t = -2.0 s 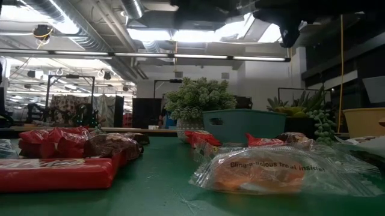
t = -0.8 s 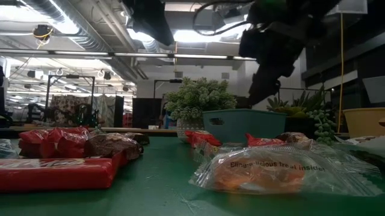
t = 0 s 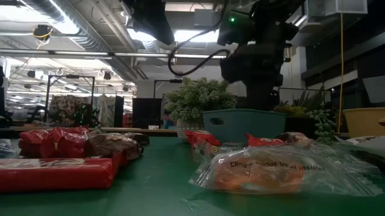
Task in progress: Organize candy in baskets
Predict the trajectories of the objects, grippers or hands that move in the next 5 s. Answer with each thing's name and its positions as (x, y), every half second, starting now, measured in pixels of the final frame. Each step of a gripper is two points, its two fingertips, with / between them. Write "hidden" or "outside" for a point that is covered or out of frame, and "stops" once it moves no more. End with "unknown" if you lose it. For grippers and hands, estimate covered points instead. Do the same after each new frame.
green wrapped candy: hidden hidden hidden hidden hidden hidden (263, 107) (304, 77) hidden hidden hidden
robot's left gripper: (171, 43)/(174, 41) (171, 43)/(174, 41) (171, 43)/(174, 41) (171, 44)/(174, 41) (171, 44)/(174, 41) (171, 44)/(174, 41) (171, 44)/(174, 41) (171, 44)/(174, 41) (171, 43)/(174, 40) (159, 51)/(160, 47) (143, 71)/(144, 67)
robot's right gripper: (249, 114)/(254, 123) (246, 119)/(252, 126) (247, 124)/(254, 131) (244, 135)/(251, 139) (248, 138)/(248, 138) (248, 123)/(248, 123) (262, 101)/(262, 101) (308, 74)/(308, 74) (380, 67)/(380, 67) (376, 68)/(363, 74) (377, 67)/(361, 75)

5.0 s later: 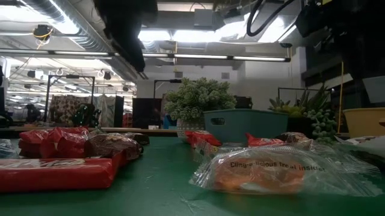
flat dark brown candy packet: (132, 139) (132, 139) (134, 139) (135, 139) (151, 124) (182, 96) (231, 58) (237, 49) hidden hidden hidden
robot's left gripper: (143, 71)/(144, 67) (147, 99)/(140, 99) (142, 133)/(127, 139) (142, 142)/(131, 147) (155, 132)/(150, 134) (193, 98)/(190, 94) (241, 51)/(245, 45) (240, 52)/(246, 46) (237, 55)/(246, 46) (233, 39)/(240, 28) (212, 20)/(216, 7)
robot's right gripper: (377, 67)/(361, 75) (376, 67)/(361, 75) (375, 68)/(360, 75) (374, 68)/(359, 75) (373, 68)/(358, 75) (366, 67)/(352, 74) (366, 67)/(352, 74) (366, 67)/(352, 74) (365, 67)/(351, 74) (323, 46)/(301, 55) (315, 69)/(287, 74)

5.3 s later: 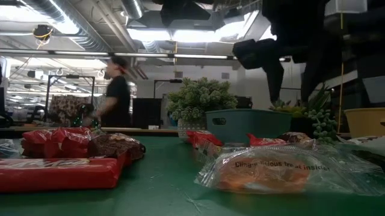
brown wrapped candy bar: (296, 140) (296, 140) (298, 141) (295, 139) (284, 93) (255, 80) (251, 81) hidden hidden hidden hidden
robot's left gripper: (210, 16)/(214, 2) (210, 16)/(214, 2) (210, 17)/(214, 2) (210, 17)/(214, 2) (209, 15)/outside (177, 31)/(179, 16) (150, 28)/(145, 6) (135, 12)/outside (114, 57)/(90, 38) (74, 116)/(32, 111) (68, 151)/(22, 158)
robot's right gripper: (302, 94)/(274, 95) (311, 130)/(280, 129) (308, 147)/(278, 144) (303, 143)/(288, 143) (299, 78)/(286, 81) (259, 78)/(251, 77) (258, 79)/(247, 77) (261, 80)/(244, 77) stops

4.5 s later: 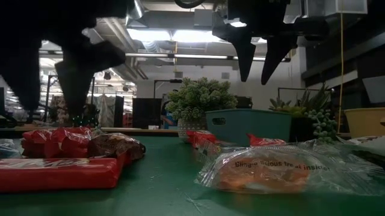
red wrapped candy bar: (46, 143) (52, 143) (55, 143) (37, 144) (37, 144) (39, 144) (39, 143) (30, 123) (9, 75) hidden hidden
red wrapped candy bar: (70, 143) (75, 143) (75, 143) (75, 143) (75, 143) (81, 143) (83, 143) (86, 144) (92, 146) stops
brown wrapped candy bar: (117, 148) (117, 148) (117, 148) (117, 148) (117, 148) (121, 147) (122, 147) (127, 147) (139, 148) (144, 149) (144, 149)
robot's left gripper: (74, 116)/(32, 111) (68, 151)/(22, 158) (61, 152)/(32, 156) (62, 144)/(36, 146) (68, 137)/(44, 138) (84, 136)/(65, 136) (80, 156)/(61, 158) (58, 152)/(50, 152) (33, 75)/(23, 71) outside outside

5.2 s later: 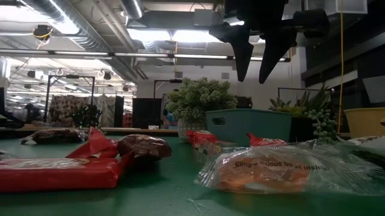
red wrapped candy bar: (267, 142) (267, 142) (267, 142) (267, 142) (267, 142) (268, 143) (278, 143) (286, 140) (258, 111) (281, 79) (243, 48)
robot's left gripper: outside (32, 50)/(23, 48) (102, 60)/(97, 60) (111, 63)/(107, 63) (114, 62)/(110, 62) (117, 62)/(113, 61) (118, 61)/(114, 60) (124, 59)/(122, 57) (155, 54)/(158, 49) (154, 56)/(157, 51) (198, 39)/(209, 31)
robot's right gripper: (260, 78)/(241, 76) (281, 69)/(256, 72) (278, 59)/(247, 61) (275, 113)/(244, 113) (271, 125)/(240, 123) (283, 136)/(251, 136) (277, 137)/(271, 137) (279, 130)/(279, 130) (250, 94)/(250, 94) (286, 61)/(286, 61) (249, 44)/(249, 44)

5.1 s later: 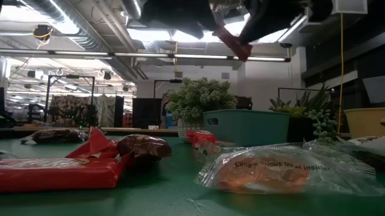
red wrapped candy bar: (232, 42) (229, 38) (229, 35) (222, 38) (215, 34) hidden hidden hidden hidden hidden hidden
robot's left gripper: (204, 37)/(215, 29) (214, 32)/(223, 25) (218, 29)/(218, 28) (219, 29)/(219, 29) (196, 13)/(196, 13) outside outside outside outside (80, 8)/outside (92, 58)/(116, 48)
robot's right gripper: (240, 37)/(240, 37) (232, 28)/(232, 28) (232, 28)/(232, 28) (233, 28)/(230, 27) (236, 29)/(228, 28) (239, 27)/(229, 27) stops

